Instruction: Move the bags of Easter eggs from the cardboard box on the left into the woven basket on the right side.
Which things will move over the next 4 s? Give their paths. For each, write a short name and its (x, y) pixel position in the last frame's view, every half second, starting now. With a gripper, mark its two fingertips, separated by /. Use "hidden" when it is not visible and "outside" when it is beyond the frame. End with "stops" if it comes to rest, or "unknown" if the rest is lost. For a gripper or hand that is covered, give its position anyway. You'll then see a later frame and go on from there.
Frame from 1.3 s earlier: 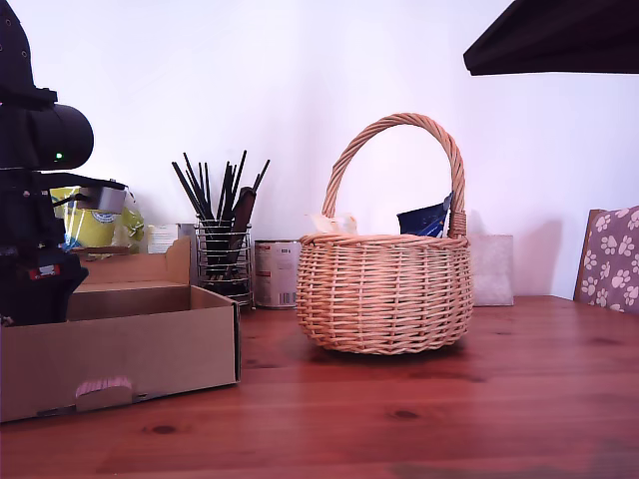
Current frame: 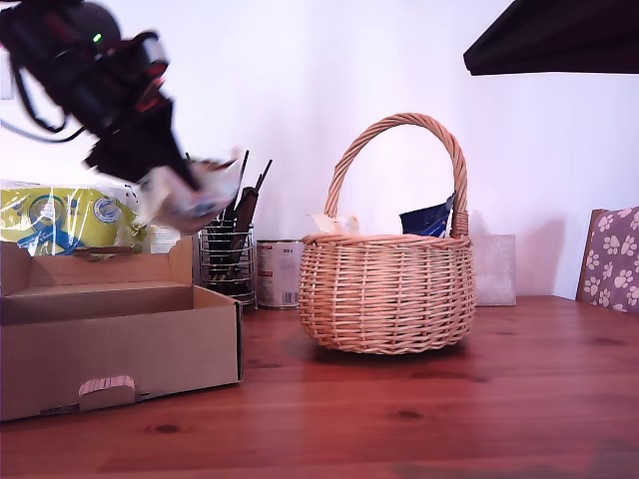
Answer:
white bag of Easter eggs: (190, 193) (336, 124) (377, 192) (381, 235) (379, 256) (387, 262) (396, 263) stops
left gripper: (197, 191)/(201, 185) (338, 128)/(342, 121) (377, 196)/(382, 189) (375, 242)/(392, 234) (345, 170)/(365, 163) (280, 167)/(291, 161) (149, 163)/(155, 157) (30, 123)/(36, 113) outside
right gripper: (471, 74)/(464, 56) (471, 74)/(464, 56) (471, 74)/(464, 56) (471, 74)/(464, 56) (486, 86)/(479, 70) (557, 103)/(551, 90) outside outside outside

